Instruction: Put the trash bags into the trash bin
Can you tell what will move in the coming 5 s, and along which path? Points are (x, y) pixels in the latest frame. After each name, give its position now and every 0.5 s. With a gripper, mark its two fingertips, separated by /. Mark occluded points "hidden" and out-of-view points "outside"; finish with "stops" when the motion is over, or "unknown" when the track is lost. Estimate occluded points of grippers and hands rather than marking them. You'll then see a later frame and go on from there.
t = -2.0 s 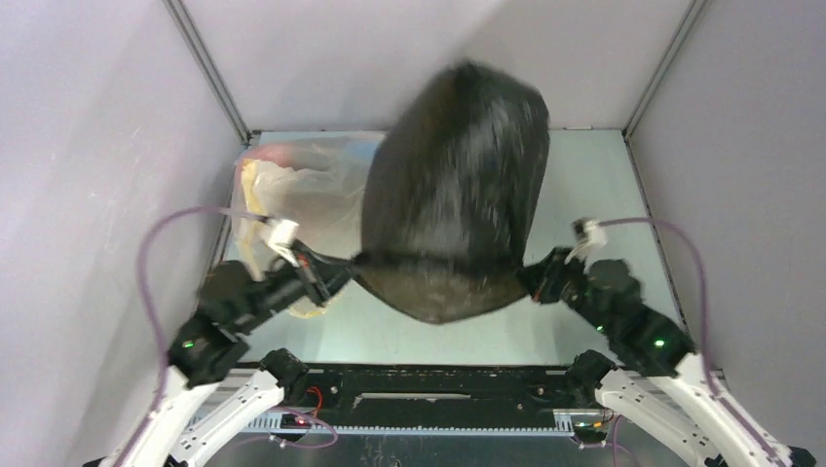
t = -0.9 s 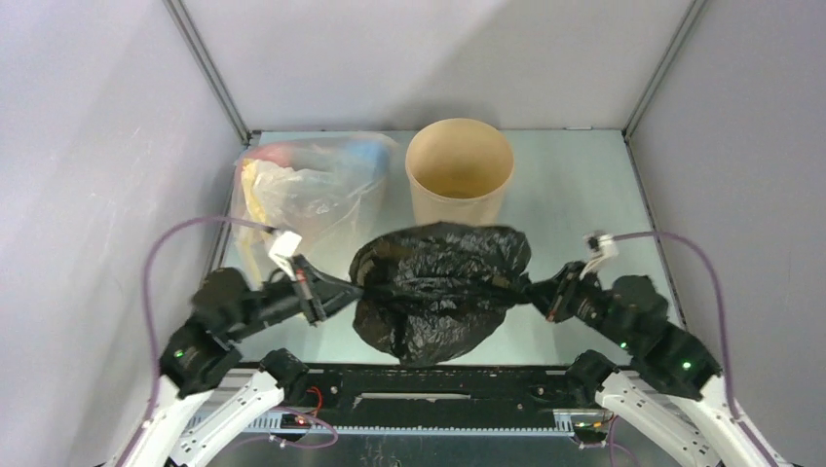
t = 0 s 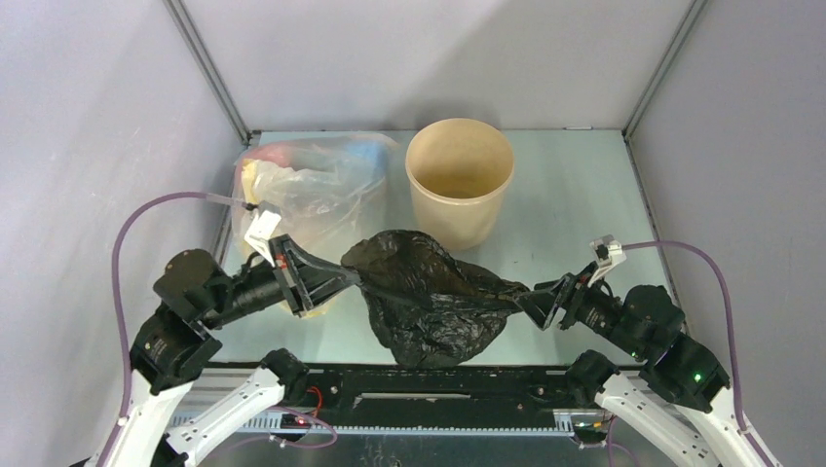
black trash bag: (429, 298) (434, 310) (434, 312) (432, 312) (440, 269) (450, 218) (477, 143) (490, 75) (480, 70) (473, 79) (478, 90)
robot's left gripper: (361, 272)/(361, 272) (367, 283)/(367, 283) (366, 284)/(366, 284) (364, 284)/(364, 284) (360, 274)/(360, 274) (339, 193)/(339, 193) (357, 73)/(357, 73) outside (376, 18)/(376, 18) (372, 26)/(372, 26) (367, 26)/(367, 26)
robot's right gripper: (513, 294)/(533, 285) (474, 280)/(496, 263) (455, 272)/(459, 267) (450, 279)/(465, 263) (468, 256)/(468, 256) (536, 148)/(536, 148) (573, 61)/(573, 61) (582, 3)/(582, 3) (557, 40)/(557, 40) (567, 33)/(567, 33) (579, 21)/(579, 21)

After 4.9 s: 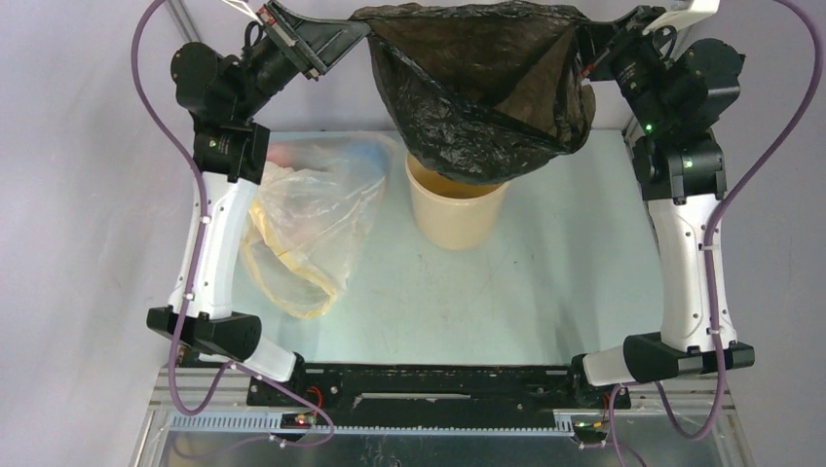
black trash bag: (478, 85) (480, 113) (477, 111) (475, 108) (476, 113) (473, 111) (469, 116) (458, 116) stops
robot's left gripper: (367, 23)/(367, 23) (371, 46)/(371, 46) (374, 35)/(374, 35) (371, 30)/(371, 30) (381, 53)/(381, 53) (380, 57)/(380, 57) (387, 74)/(387, 74) stops
robot's right gripper: (577, 21)/(577, 21) (573, 36)/(573, 36) (564, 27)/(564, 27) (564, 23)/(564, 23) (555, 39)/(555, 39) (538, 47)/(538, 47) (531, 57)/(559, 58) (481, 102)/(506, 84) (444, 152)/(458, 128) (456, 145)/(466, 128) (476, 128)/(476, 128)

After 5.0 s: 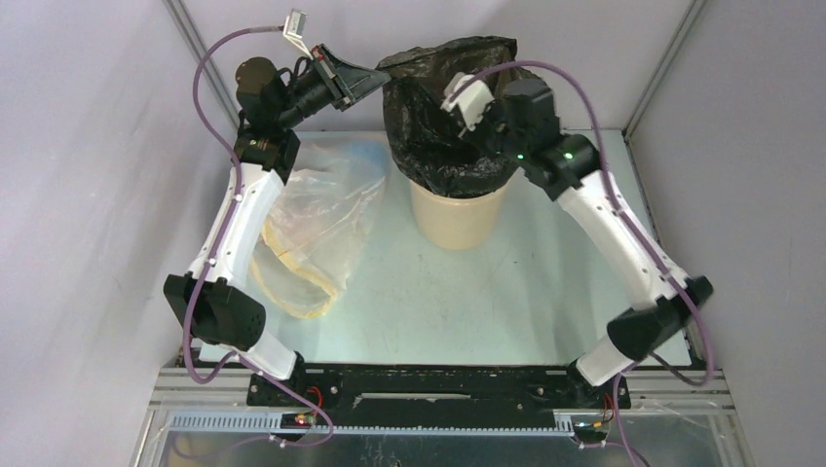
black trash bag: (458, 115) (466, 124) (461, 130) (462, 129) (461, 125) (458, 121) (463, 121) (459, 131) stops
robot's left gripper: (388, 74)/(388, 74) (387, 88)/(387, 88) (385, 100)/(385, 100) (383, 94)/(383, 94) (384, 94)/(384, 94) (385, 86)/(385, 86) (401, 91)/(401, 91) (413, 118)/(413, 118) (403, 112)/(403, 112) (402, 119)/(402, 119) (399, 119)/(399, 119)
robot's right gripper: (474, 129)/(474, 129) (488, 155)/(488, 155) (481, 188)/(481, 188) (473, 204)/(499, 179) (465, 219)/(495, 206) (452, 182)/(472, 177) (467, 176)/(476, 174) (468, 172)/(485, 167) (484, 147)/(509, 150) (492, 156)/(507, 167) (496, 159)/(506, 166)

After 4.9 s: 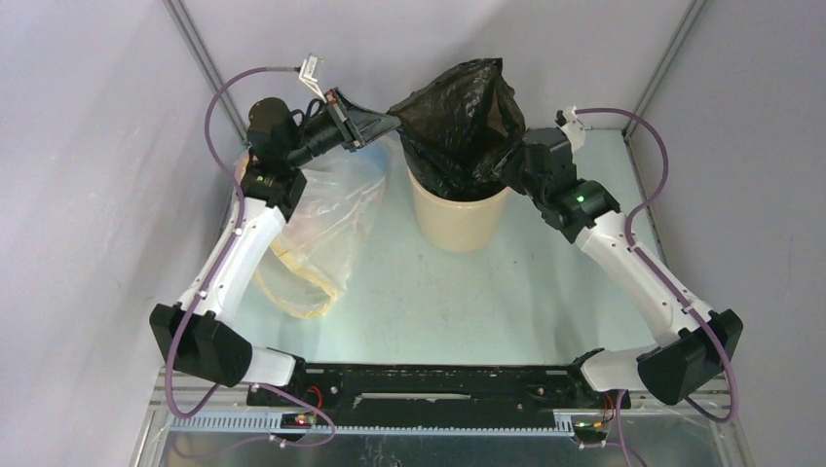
black trash bag: (460, 132) (460, 132) (466, 138) (464, 147) (458, 164) (461, 169) (461, 170) (462, 170) (467, 171) stops
robot's left gripper: (399, 119)/(399, 119) (398, 120)/(398, 120) (392, 130)/(392, 130) (385, 162)/(385, 162) (371, 204)/(371, 204) (383, 202)/(383, 202) (386, 194)/(386, 194) (388, 184)/(388, 184) (393, 187)/(393, 187) (400, 196)/(400, 196) (402, 187)/(402, 187)
robot's right gripper: (496, 159)/(506, 166) (497, 159)/(498, 159) (511, 168)/(511, 168) (520, 197)/(520, 197) (516, 212)/(516, 212) (519, 210)/(526, 212) (517, 188)/(534, 187) (503, 150)/(521, 146) (523, 150)/(523, 150) stops

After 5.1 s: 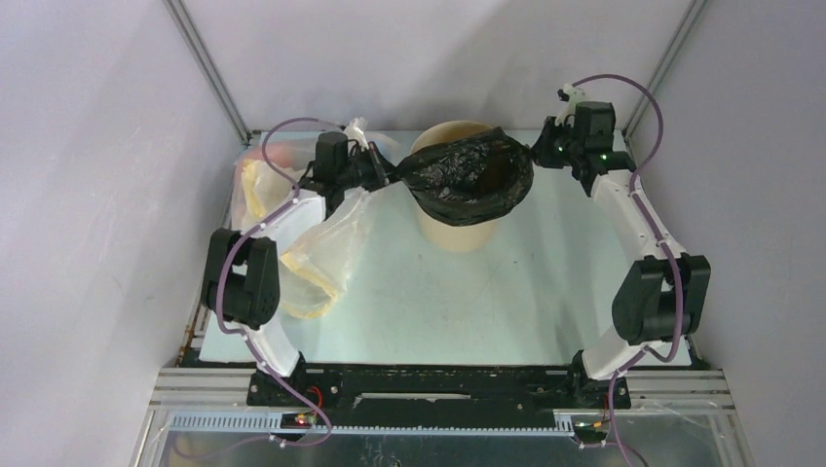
black trash bag: (469, 177) (474, 181) (469, 197) (455, 211) (453, 210) (452, 210) (453, 209) (454, 199) stops
beige trash bin: (462, 184) (471, 187) (467, 203) (460, 215) stops
robot's left gripper: (406, 176)/(406, 176) (415, 167)/(423, 164) (423, 167)/(428, 164) (401, 180)/(411, 175) (376, 194)/(393, 188) (377, 197)/(395, 194) (389, 194)/(406, 192) (397, 194)/(408, 193) stops
robot's right gripper: (530, 153)/(531, 153) (515, 149)/(521, 152) (510, 178)/(515, 181) (534, 171)/(548, 173) (456, 163)/(472, 146) (446, 178)/(458, 165) (457, 166)/(457, 166) (474, 134)/(474, 134) (487, 143)/(487, 143) (492, 171)/(492, 171) (513, 146)/(523, 146)

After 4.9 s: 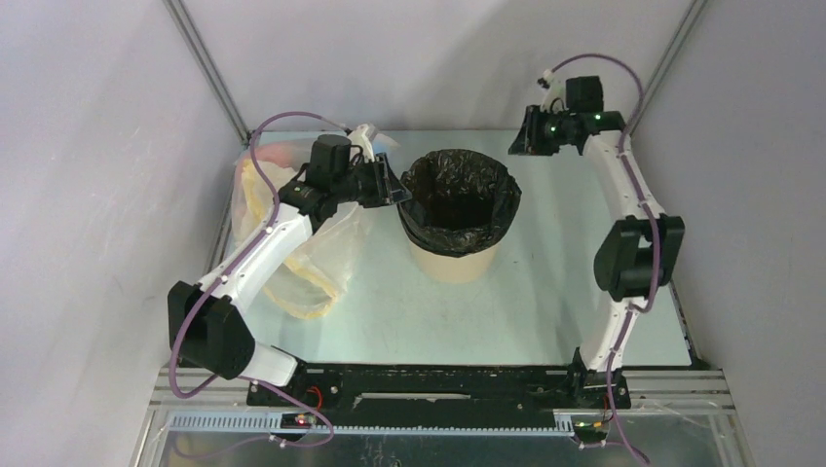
robot's left gripper: (401, 196)/(411, 195) (398, 197)/(412, 195) (397, 196)/(413, 194) (397, 196)/(413, 194) (397, 196)/(413, 194) (398, 196)/(413, 195) (397, 197)/(415, 195) (388, 189)/(405, 189) (381, 224)/(394, 222) (390, 224)/(401, 223) (389, 236)/(400, 235)
robot's right gripper: (510, 152)/(517, 152) (522, 170)/(536, 171) (510, 190)/(520, 190) (517, 199)/(518, 199) (523, 212)/(523, 212) (508, 231)/(508, 231) (503, 234)/(509, 235) (529, 203)/(538, 203) (487, 182)/(487, 182) (460, 217)/(460, 217) (456, 243)/(456, 243)

